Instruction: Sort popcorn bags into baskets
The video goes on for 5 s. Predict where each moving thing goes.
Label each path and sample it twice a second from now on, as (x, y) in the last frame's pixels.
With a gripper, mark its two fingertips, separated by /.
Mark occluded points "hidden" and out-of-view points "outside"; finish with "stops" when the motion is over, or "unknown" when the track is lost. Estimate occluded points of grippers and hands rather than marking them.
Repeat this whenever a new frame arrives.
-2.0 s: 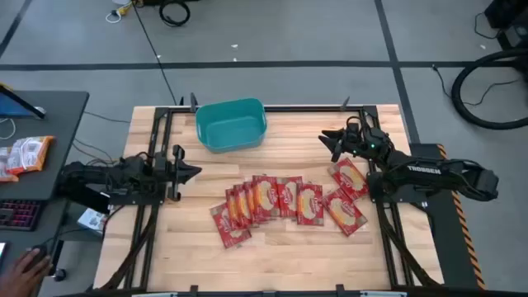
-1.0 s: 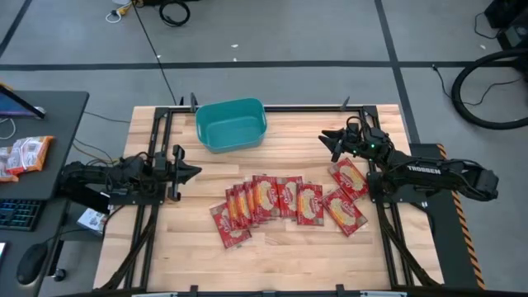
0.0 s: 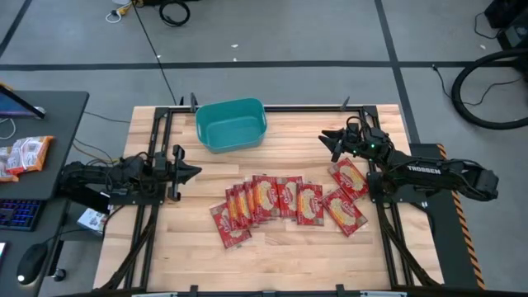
red popcorn bag: (344, 212) (344, 212) (344, 212) (344, 212) (344, 212) (344, 212) (344, 212) (344, 212) (344, 212) (334, 203) (324, 193)
robot's left gripper: (201, 169)/(201, 170) (201, 169)/(201, 170) (191, 160)/(191, 161) (180, 152)/(180, 152) (187, 155)/(187, 156) (189, 145)/(189, 146) (190, 144)/(192, 152) stops
robot's right gripper: (318, 135)/(321, 131) (319, 135)/(322, 130) (319, 133)/(322, 128) (307, 141)/(309, 135) (304, 157)/(309, 150) (310, 182)/(315, 176) (328, 210)/(335, 201) (331, 222)/(341, 211) (334, 218)/(342, 209) (341, 216)/(343, 213) (328, 200)/(328, 199)

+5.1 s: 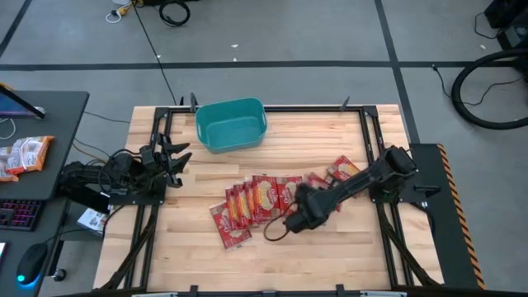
red popcorn bag: (322, 191) (272, 161) (236, 131) (230, 122) (236, 131) stops
robot's left gripper: (190, 144)/(192, 152) (192, 145)/(194, 153) (196, 146)/(197, 153) (198, 149)/(200, 155) (198, 149)/(200, 156) (199, 150)/(201, 157) (196, 146)/(199, 153) stops
robot's right gripper: (321, 195)/(321, 195) (277, 171)/(277, 170) (239, 132)/(239, 132) (239, 125)/(239, 124) (238, 138)/(241, 131) (238, 137)/(242, 128) (241, 145)/(245, 137) (273, 164)/(280, 158) (302, 175)/(309, 170) (332, 185)/(338, 179) (338, 183)/(345, 178)

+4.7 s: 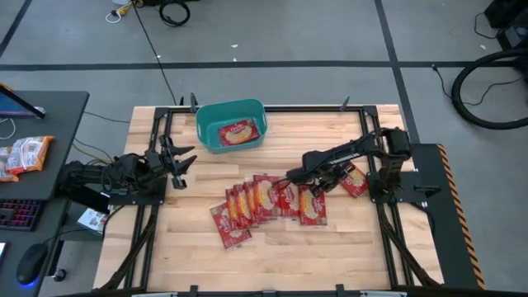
red popcorn bag: (348, 177) (348, 177) (341, 173) (305, 152) (269, 132) (239, 116) (236, 117) (237, 131) stops
robot's right gripper: (336, 186)/(343, 180) (339, 184)/(346, 179) (341, 183)/(345, 180) (327, 177)/(328, 176) (280, 150)/(280, 150) (242, 125)/(242, 125) (240, 122)/(241, 122) (240, 129)/(242, 125) (241, 151)/(244, 145) (273, 183)/(277, 177) (294, 204)/(305, 197)

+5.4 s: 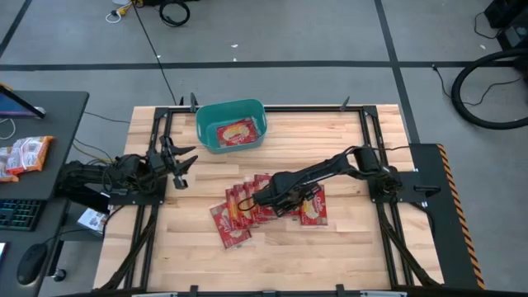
red popcorn bag: (313, 205) (310, 203) (308, 201) (308, 200) (318, 200) (318, 200) (322, 200) (330, 197) (312, 188) (280, 171) (262, 159)
red popcorn bag: (292, 196) (292, 196) (293, 196) (294, 196) (297, 197) (297, 197) (303, 199) (309, 200) stops
red popcorn bag: (268, 196) (269, 195) (270, 194) (271, 193) (271, 193) (271, 192) (273, 191) (276, 190) stops
robot's right gripper: (297, 207)/(307, 200) (301, 207)/(306, 203) (304, 206)/(304, 206) (292, 193)/(292, 193) (293, 198)/(296, 195) (304, 212)/(315, 204) (310, 212)/(321, 204) (320, 209)/(322, 207) (312, 201)/(312, 201) (287, 181)/(287, 181) (273, 170)/(273, 170)

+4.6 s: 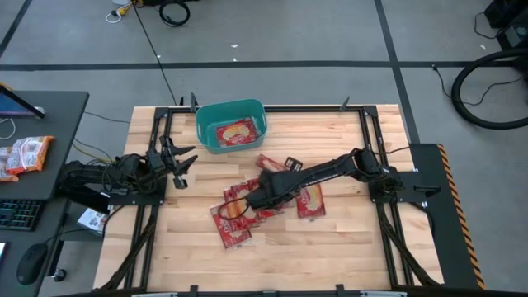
red popcorn bag: (275, 167) (259, 157) (229, 139) (230, 124) (237, 121) (238, 128) stops
robot's left gripper: (195, 147)/(198, 155) (195, 148)/(198, 156) (198, 161)/(198, 170) (198, 159)/(198, 168) stops
robot's right gripper: (284, 178)/(284, 178) (270, 168)/(270, 168) (247, 149)/(247, 149) (245, 121)/(245, 121) (250, 130)/(251, 126) (243, 135)/(247, 126) (253, 165)/(257, 157) (261, 180)/(267, 172) (269, 190)/(274, 182) (276, 197)/(281, 189) (279, 198)/(284, 190)

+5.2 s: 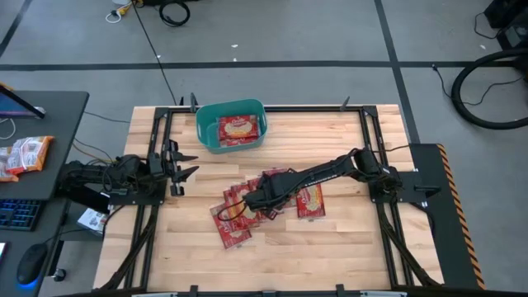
red popcorn bag: (279, 189) (279, 189) (279, 189) (279, 187) (277, 181) (276, 181) hidden hidden (250, 140) (240, 134) (231, 128)
robot's right gripper: (279, 199)/(284, 191) (274, 199)/(278, 190) (283, 216)/(285, 203) (287, 210)/(289, 198) (284, 201)/(284, 199) (280, 196)/(280, 196) (269, 183)/(269, 183) (262, 160)/(262, 160) (259, 145)/(259, 145) (243, 136)/(243, 136) (225, 105)/(225, 105)

